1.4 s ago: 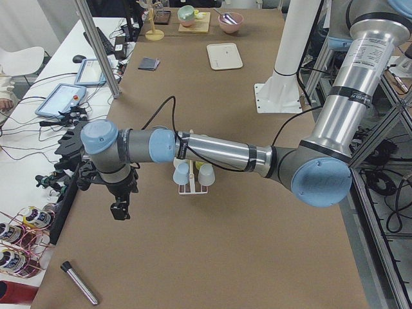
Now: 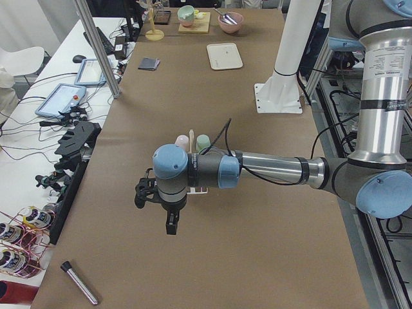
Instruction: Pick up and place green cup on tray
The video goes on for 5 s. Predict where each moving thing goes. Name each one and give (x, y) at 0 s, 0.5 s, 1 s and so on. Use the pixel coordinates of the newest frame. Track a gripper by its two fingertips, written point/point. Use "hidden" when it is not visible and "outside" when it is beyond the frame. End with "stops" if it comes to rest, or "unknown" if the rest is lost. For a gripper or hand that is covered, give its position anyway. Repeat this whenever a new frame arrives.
robot's left gripper: (173, 230)/(177, 205) (180, 225)/(183, 201) (182, 201)/(184, 179) (191, 169)/(191, 150) (201, 149)/(200, 132) (209, 137)/(208, 120) (210, 133)/(210, 116) (212, 124)/(215, 109) (217, 117)/(222, 103) (211, 117)/(221, 106) (202, 115)/(217, 111)
robot's right gripper: (218, 10)/(218, 4) (216, 14)/(217, 8) (214, 21)/(216, 15) (214, 28)/(216, 23) (217, 35)/(217, 29) (220, 41)/(219, 35) (220, 44)/(219, 38) (220, 46)/(219, 42) (220, 47)/(219, 44) stops

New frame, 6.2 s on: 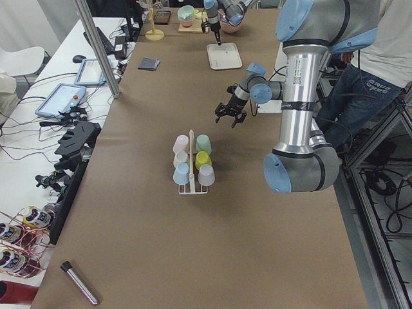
cream tray: (224, 56) (223, 56) (222, 56) (221, 55) (220, 54) (218, 52) (215, 50) (212, 55) (208, 63) (208, 73) (209, 83)
robot's left gripper: (216, 123)/(231, 128) (220, 126)/(235, 134) (222, 127)/(236, 136) (219, 130)/(233, 139) (214, 137)/(227, 145) (207, 135)/(219, 143) (206, 140)/(217, 147) (206, 144)/(218, 150) (206, 145)/(217, 151) (204, 140)/(215, 146) (203, 138)/(214, 144)
robot's right gripper: (221, 46)/(220, 46) (221, 46)/(221, 46) (221, 46)/(221, 46) (221, 45)/(221, 45) (220, 42)/(220, 42) (219, 39)/(219, 39) (217, 37)/(217, 37) (211, 42)/(211, 42) (206, 51)/(206, 51) (205, 60)/(205, 60) (205, 69)/(205, 68)

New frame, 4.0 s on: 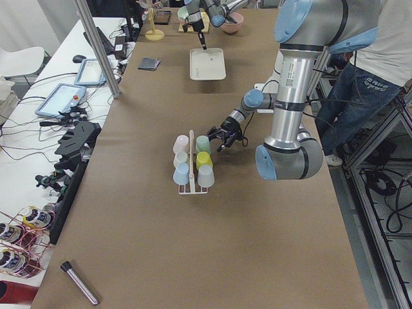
cream tray: (207, 64) (208, 74) (210, 84) (211, 91) (211, 97) (209, 99) (207, 102) stops
robot's left gripper: (205, 145)/(217, 151) (204, 140)/(215, 146) (203, 138)/(214, 144) (202, 140)/(213, 147) (201, 141)/(212, 149) (200, 141)/(211, 149) (199, 139)/(209, 148) (198, 140)/(209, 150) (199, 143)/(210, 153) stops
robot's right gripper: (206, 52)/(206, 51) (205, 60)/(205, 60) (206, 69)/(206, 69) (208, 76)/(208, 76) (209, 80)/(209, 80) (208, 82)/(208, 81) (208, 82)/(208, 82) (205, 82)/(206, 79) (199, 75)/(200, 70) (196, 63)/(196, 59) (201, 48)/(199, 44)

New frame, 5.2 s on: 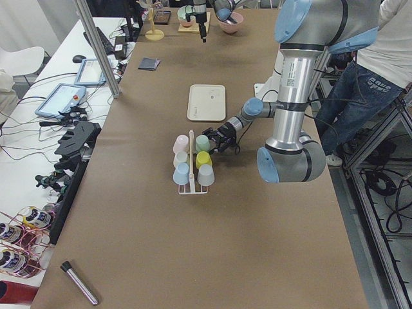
green cup: (202, 144) (202, 144) (202, 144) (201, 144) (200, 144) (200, 142) (200, 141) (200, 139) (199, 136) (198, 134) (199, 130)
robot's left gripper: (199, 144)/(209, 153) (197, 143)/(207, 152) (196, 142)/(206, 152) (195, 142)/(204, 152) (193, 143)/(202, 154) (193, 143)/(201, 152) (193, 142)/(201, 151) (193, 141)/(200, 149) (192, 139)/(199, 147) (191, 135)/(199, 143) (191, 131)/(199, 139)
robot's right gripper: (205, 44)/(203, 41) (210, 38)/(207, 34) (207, 27)/(205, 22) (208, 17)/(206, 12) (208, 13)/(207, 7) (208, 9)/(207, 3) stops

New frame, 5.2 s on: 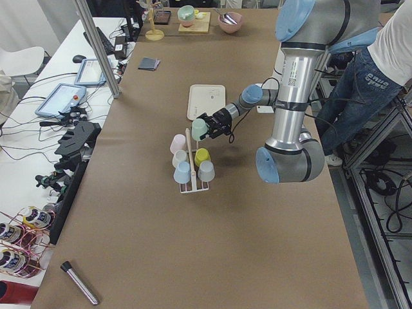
green cup: (199, 129) (198, 122) (197, 115) (198, 110) (199, 105) (199, 100) (200, 97) (201, 93) (199, 94) stops
robot's left gripper: (192, 130)/(200, 139) (192, 124)/(200, 132) (189, 114)/(197, 124) (189, 108)/(196, 119) (191, 99)/(199, 107) (192, 108)/(200, 109) (192, 100)/(199, 98) (193, 94)/(200, 88) (192, 97)/(199, 90) stops

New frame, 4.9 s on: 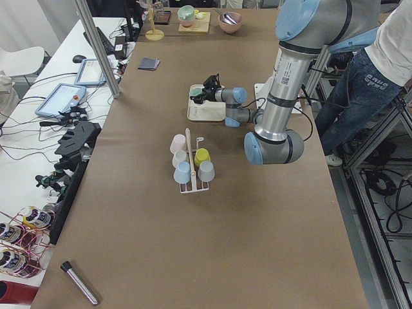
robot's left gripper: (191, 98)/(197, 91) (192, 95)/(199, 88) (194, 95)/(201, 89) (194, 99)/(201, 93) (194, 100)/(201, 94) (194, 100)/(202, 94) (195, 100)/(203, 94) (195, 100)/(204, 93) (195, 94)/(204, 86) (192, 89)/(202, 81) (179, 84)/(190, 76)

